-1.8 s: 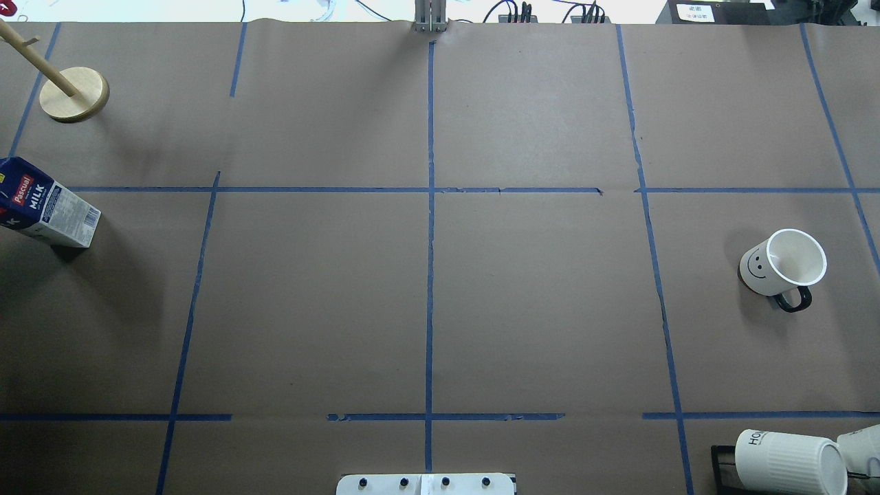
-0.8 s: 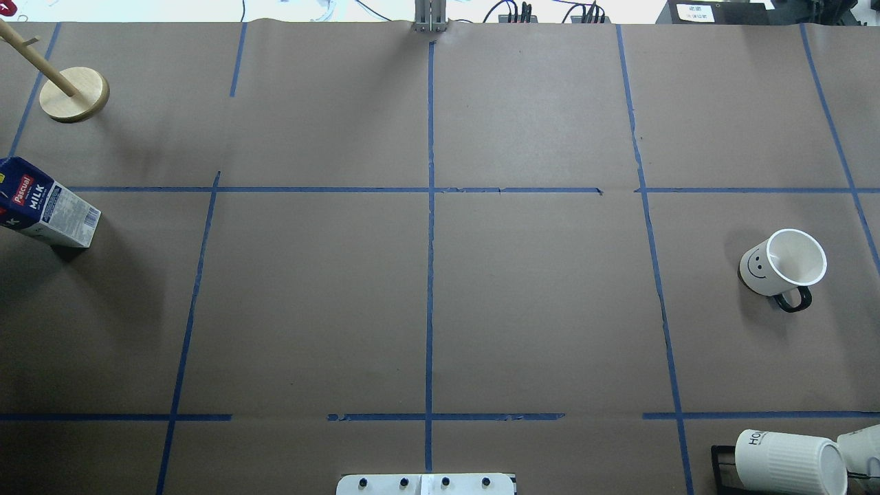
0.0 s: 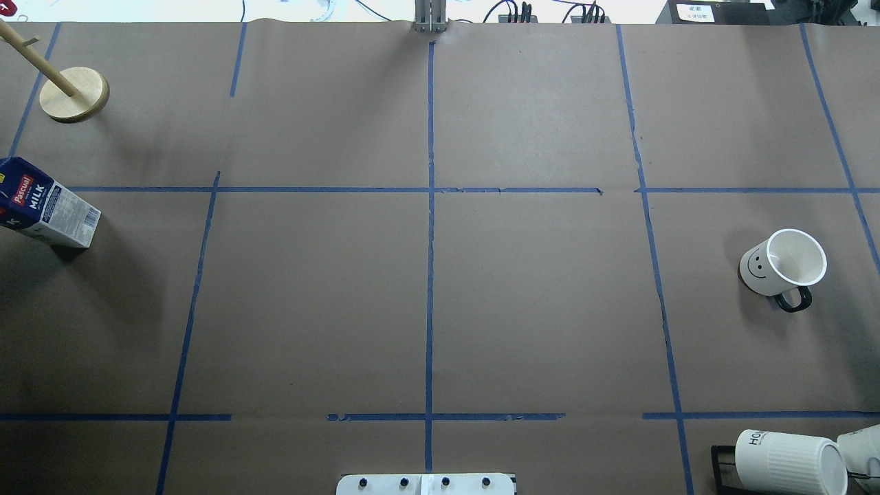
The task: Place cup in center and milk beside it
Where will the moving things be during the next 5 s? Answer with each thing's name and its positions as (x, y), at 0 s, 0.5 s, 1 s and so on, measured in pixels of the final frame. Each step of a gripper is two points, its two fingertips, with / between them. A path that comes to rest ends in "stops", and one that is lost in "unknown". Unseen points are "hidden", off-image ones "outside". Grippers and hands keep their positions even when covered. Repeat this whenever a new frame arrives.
white smiley mug with black handle: (782, 265) (782, 265) (782, 265) (782, 265) (782, 265) (778, 260) (758, 236) (704, 218) (559, 214) (487, 214) (465, 215)
robot's right gripper: outside (832, 183)/(876, 188) (804, 219)/(849, 222) (789, 247)/(835, 247) (790, 252)/(836, 252) (797, 254)/(817, 254) (798, 244)/(801, 244) (746, 199)/(750, 200) (587, 208)/(591, 209) (494, 217)/(498, 219) (473, 212)/(476, 213)

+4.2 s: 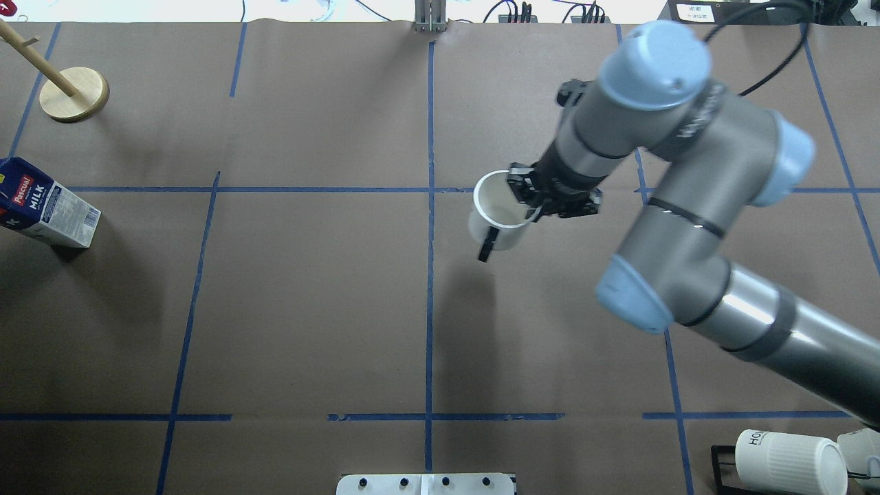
white smiley mug with black handle: (500, 213) (478, 214) (456, 215) (448, 219) (454, 222) stops
robot's left gripper: outside outside outside outside outside outside outside outside outside outside outside/(16, 178)
robot's right gripper: (532, 213)/(536, 215) (484, 216)/(487, 218) (470, 212)/(473, 214) (475, 221)/(479, 222) (480, 223)/(484, 225) (465, 218)/(495, 230) (459, 195)/(508, 216) (497, 160)/(552, 180) (593, 125)/(656, 138) (661, 121)/(725, 129) (666, 122)/(730, 130)

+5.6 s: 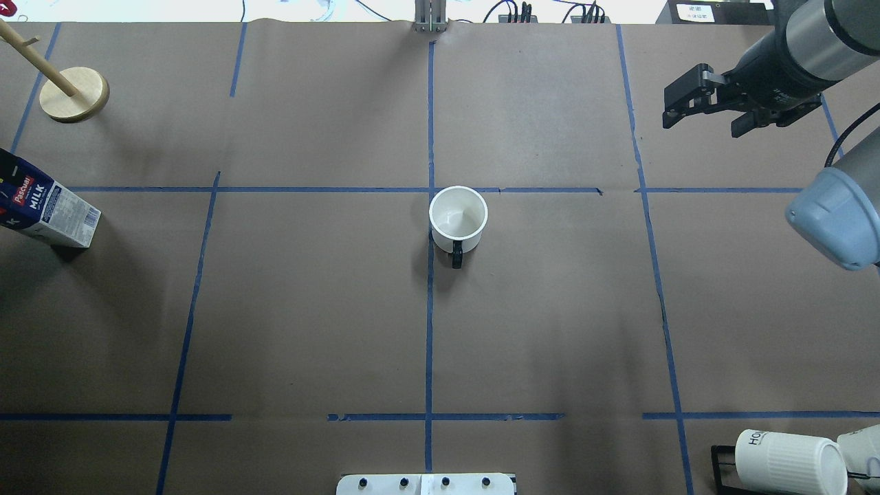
blue and white milk carton: (44, 205) (43, 202) (67, 197) (144, 189) (221, 181) (291, 177) (336, 185) (380, 194) (398, 206) (402, 214) (404, 216)
robot's left gripper: outside/(26, 183) outside/(23, 185) outside/(15, 175) (13, 132)/(42, 133) (156, 143)/(186, 141) (279, 149)/(308, 147) (340, 165)/(368, 163) (369, 172)/(396, 170) (380, 183)/(406, 181) (383, 191)/(410, 190) (368, 185)/(427, 182)
robot's right gripper: (667, 122)/(730, 130) (667, 122)/(731, 130) (667, 121)/(731, 129) (687, 121)/(751, 127) (760, 131)/(822, 131) (863, 157)/outside outside outside outside stops

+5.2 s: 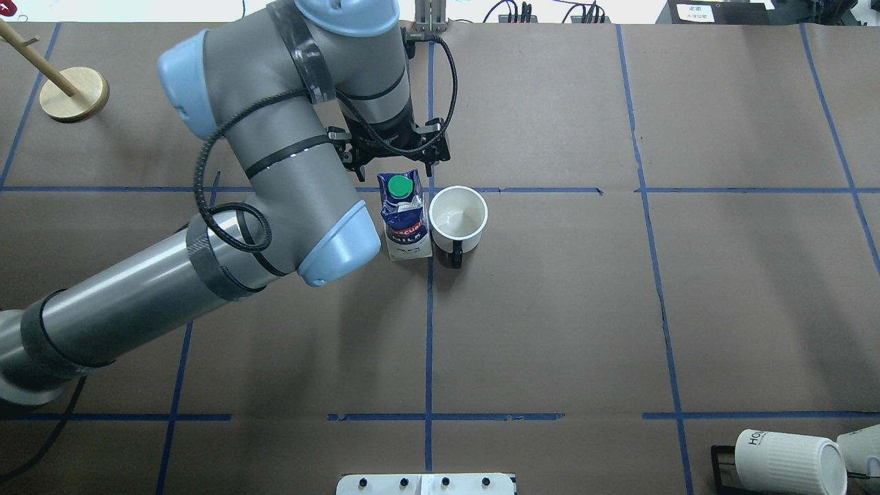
robot's left gripper: (365, 176)/(426, 172) (280, 148)/(347, 144) (107, 136)/(174, 143) outside/(14, 149) outside outside outside stops

